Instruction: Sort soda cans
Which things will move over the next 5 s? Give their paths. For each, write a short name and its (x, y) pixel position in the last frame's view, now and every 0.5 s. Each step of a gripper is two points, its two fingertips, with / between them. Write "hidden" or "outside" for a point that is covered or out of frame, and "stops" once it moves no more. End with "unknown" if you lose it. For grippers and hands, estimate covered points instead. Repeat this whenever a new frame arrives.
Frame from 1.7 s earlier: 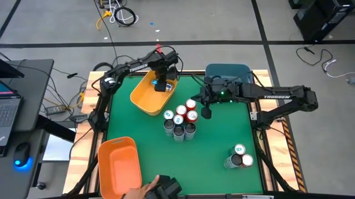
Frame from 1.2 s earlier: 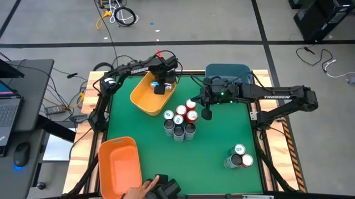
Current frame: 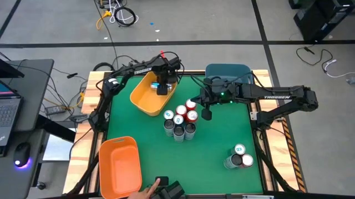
blue and silver soda can: (161, 86) (162, 86) (162, 85) (162, 79) (169, 83) (180, 100) (178, 127) (167, 151) (167, 159) (170, 161) (171, 162)
robot's left gripper: (163, 83)/(163, 88) (163, 82)/(164, 92) (161, 84)/(161, 91) (162, 78)/(162, 85) (165, 65)/(166, 73) (183, 87)/(179, 95) (181, 119)/(175, 128) (165, 145)/(160, 154) (172, 153)/(169, 162) (171, 157)/(170, 166) (175, 156)/(173, 169)
robot's right gripper: (191, 101)/(191, 101) (191, 101)/(191, 101) (191, 101)/(191, 101) (190, 100)/(190, 100) (199, 92)/(199, 92) (210, 100)/(210, 100) (211, 109)/(211, 109) (199, 125)/(199, 125) (201, 142)/(201, 141) (200, 147)/(200, 147) (200, 147)/(200, 147)

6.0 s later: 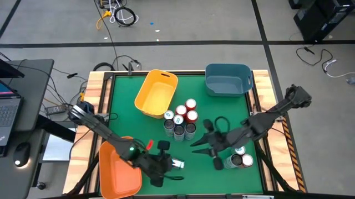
blue and silver soda can: (172, 161) (173, 156) (175, 149) (177, 145) stops
silver can with black top: (179, 134) (179, 133) (179, 133) hidden hidden (183, 128) stops
robot's left gripper: (175, 163)/(174, 165) (153, 166)/(153, 166) (144, 153)/(144, 153) (144, 152)/(144, 152) (143, 150)/(143, 150) (145, 144)/(145, 144) stops
robot's right gripper: (192, 152)/(191, 148) (171, 164)/(171, 160) (164, 156)/(165, 146) (165, 151)/(166, 139) (167, 155)/(169, 146) (174, 143)/(174, 142) (173, 143)/(173, 143) (164, 148)/(164, 148) (161, 164)/(161, 164) (170, 159)/(170, 159) (167, 152)/(167, 152)

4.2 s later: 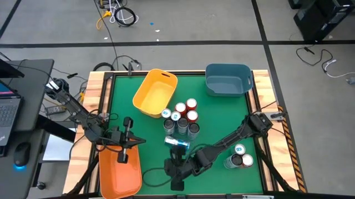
blue and silver soda can: (177, 143) (177, 143) (177, 143) (177, 143) (176, 143) (176, 143) (176, 144) (175, 144) (175, 146) (176, 148) (177, 152)
robot's right gripper: (168, 171)/(168, 171) (169, 157)/(169, 157) (170, 147)/(170, 147) (172, 147)/(172, 147) (171, 145)/(171, 145) (172, 144)/(172, 144) (166, 152)/(166, 152) (174, 142)/(174, 142) (168, 156)/(168, 156) (164, 154)/(167, 149) (163, 156)/(169, 144)

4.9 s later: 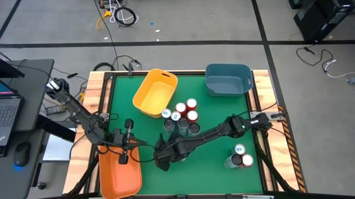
blue and silver soda can: (177, 152) (178, 151) (167, 151) (158, 130) (151, 93) (145, 87) (151, 87) (161, 82) (158, 90) stops
robot's left gripper: (147, 143)/(147, 144) (147, 144)/(147, 144) (139, 141)/(139, 141) (126, 120)/(126, 120) (127, 108)/(127, 108) (133, 101)/(133, 101) (138, 93)/(138, 93) (143, 90)/(142, 95) (150, 89)/(147, 102) (159, 87)/(155, 102) (167, 87)/(162, 102)
robot's right gripper: (162, 157)/(168, 145) (163, 160)/(167, 149) (160, 161)/(163, 153) (149, 132)/(153, 122) (145, 92)/(150, 83) (138, 81)/(143, 74) (144, 86)/(148, 77) (152, 87)/(155, 77) (151, 89)/(154, 78) stops

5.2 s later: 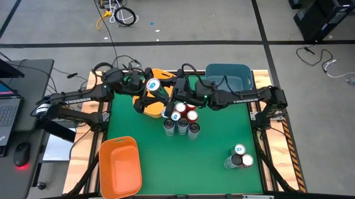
blue and silver soda can: (158, 90) (158, 84) (158, 82) (156, 82) (156, 83) (156, 84) (156, 85) (161, 71) (171, 74) (167, 81) (159, 80)
robot's left gripper: (166, 85)/(163, 98) (165, 82)/(164, 91) (161, 76)/(161, 84) (161, 77)/(160, 85) (162, 79)/(160, 88) (162, 81)/(160, 90) (162, 81)/(160, 89) (156, 69)/(159, 81) (153, 69)/(154, 74) (153, 71)/(153, 71) (152, 69)/(152, 69)
robot's right gripper: (151, 90)/(154, 80) (153, 85)/(158, 74) (157, 75)/(163, 62) (155, 82)/(160, 67) (150, 84)/(153, 70) (147, 86)/(149, 75) (146, 83)/(149, 74) (152, 68)/(156, 61) (163, 70)/(168, 64) (160, 76)/(166, 72) (146, 78)/(152, 73)

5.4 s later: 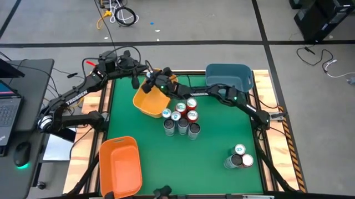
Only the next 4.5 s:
robot's left gripper: (148, 67)/(148, 67) (148, 68)/(148, 68) (148, 69)/(148, 69) (148, 69)/(148, 69) (146, 66)/(146, 66) (144, 75)/(144, 75) (146, 80)/(146, 80) (147, 84)/(147, 84) stops
robot's right gripper: (146, 73)/(152, 68) (150, 74)/(156, 71) (150, 76)/(158, 71) (148, 74)/(157, 69) (145, 71)/(154, 63) (160, 99)/(164, 87) (188, 109)/(192, 96) (194, 131)/(198, 118) (192, 131)/(196, 118) (191, 135)/(195, 122)

